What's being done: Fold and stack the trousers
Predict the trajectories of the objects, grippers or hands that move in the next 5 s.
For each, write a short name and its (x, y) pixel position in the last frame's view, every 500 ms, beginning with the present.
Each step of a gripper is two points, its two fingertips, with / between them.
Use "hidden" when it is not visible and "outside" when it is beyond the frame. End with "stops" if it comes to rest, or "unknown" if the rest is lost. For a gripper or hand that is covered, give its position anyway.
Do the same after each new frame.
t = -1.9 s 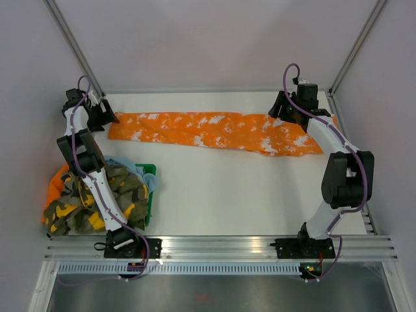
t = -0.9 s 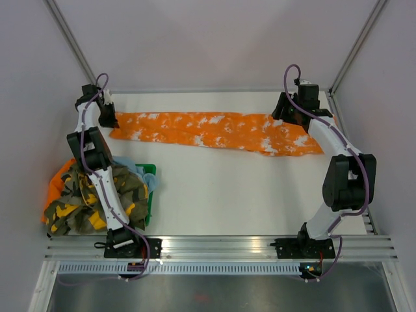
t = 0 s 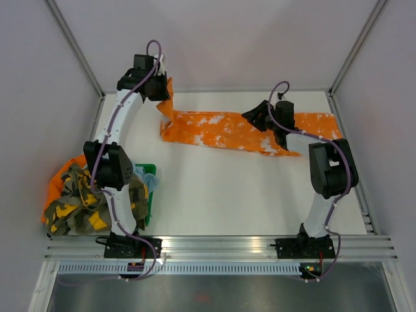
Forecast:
orange tie-dye trousers: (252, 131) (253, 131) (255, 131) (263, 132) (265, 132) (265, 132) (265, 132) (265, 132) (263, 133) (244, 133) (222, 127)
robot's left gripper: (169, 98)/(169, 98) (197, 98)/(197, 98) (229, 106)/(229, 106) (248, 121)/(248, 121) (259, 125)/(259, 125) (235, 123)/(251, 118) (178, 126)/(192, 119) (186, 140)/(198, 134) (196, 136)/(196, 136) (166, 129)/(166, 129) (162, 110)/(162, 110)
robot's right gripper: (242, 116)/(247, 120) (231, 125)/(231, 125) (290, 95)/(297, 101) (297, 102)/(306, 108) (296, 106)/(304, 112) (288, 106)/(297, 111) (262, 132)/(262, 132) (263, 139)/(263, 139) (262, 139)/(262, 139) (227, 142)/(227, 142) (246, 109)/(253, 111)

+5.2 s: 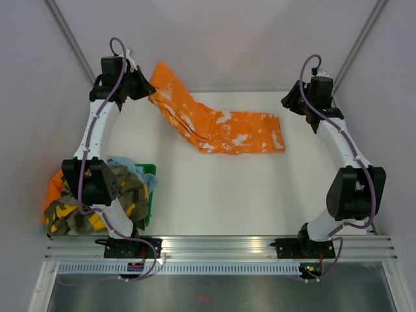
orange tie-dye trousers: (212, 121) (207, 122) (217, 130) (220, 128) (225, 128) (225, 129) (226, 129) (225, 131) stops
robot's left gripper: (154, 90)/(154, 90) (172, 81)/(172, 81) (221, 110)/(221, 110) (243, 124)/(243, 124) (249, 124)/(252, 124) (217, 119)/(229, 117) (203, 123)/(203, 123) (204, 143)/(204, 143) (194, 127)/(208, 125) (177, 124)/(191, 120) (185, 136)/(197, 132)
robot's right gripper: (281, 101)/(288, 104) (284, 116)/(291, 119) (292, 122)/(299, 126) (291, 126)/(299, 130) (288, 125)/(296, 129) (270, 110)/(276, 112) (250, 122)/(250, 122) (251, 133)/(251, 133) (249, 111)/(264, 111) (248, 111)/(264, 112) (251, 124)/(255, 125)

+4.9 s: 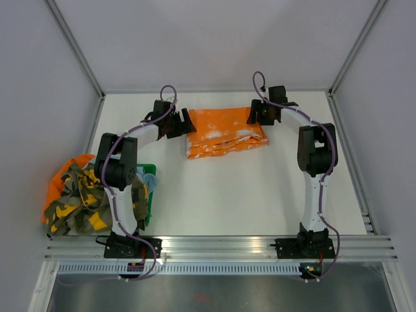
orange tie-dye trousers: (226, 132) (229, 139) (260, 175) (287, 191) (299, 198) (308, 201) stops
robot's left gripper: (182, 134)/(196, 130) (197, 140)/(197, 140) (229, 176)/(229, 176) (255, 196)/(255, 196) (265, 200)/(265, 200) (281, 203)/(281, 203) (280, 203)/(280, 203) (278, 204)/(279, 204) (265, 201)/(281, 204) (204, 154)/(222, 152) (154, 118)/(172, 115)
robot's right gripper: (248, 123)/(259, 124) (257, 134)/(257, 134) (293, 170)/(294, 171) (307, 131)/(328, 143) (287, 148)/(306, 158) (294, 118)/(313, 128) (291, 124)/(311, 134) (289, 125)/(309, 133) (288, 126)/(308, 133) (273, 117)/(292, 121) (264, 104)/(282, 104)

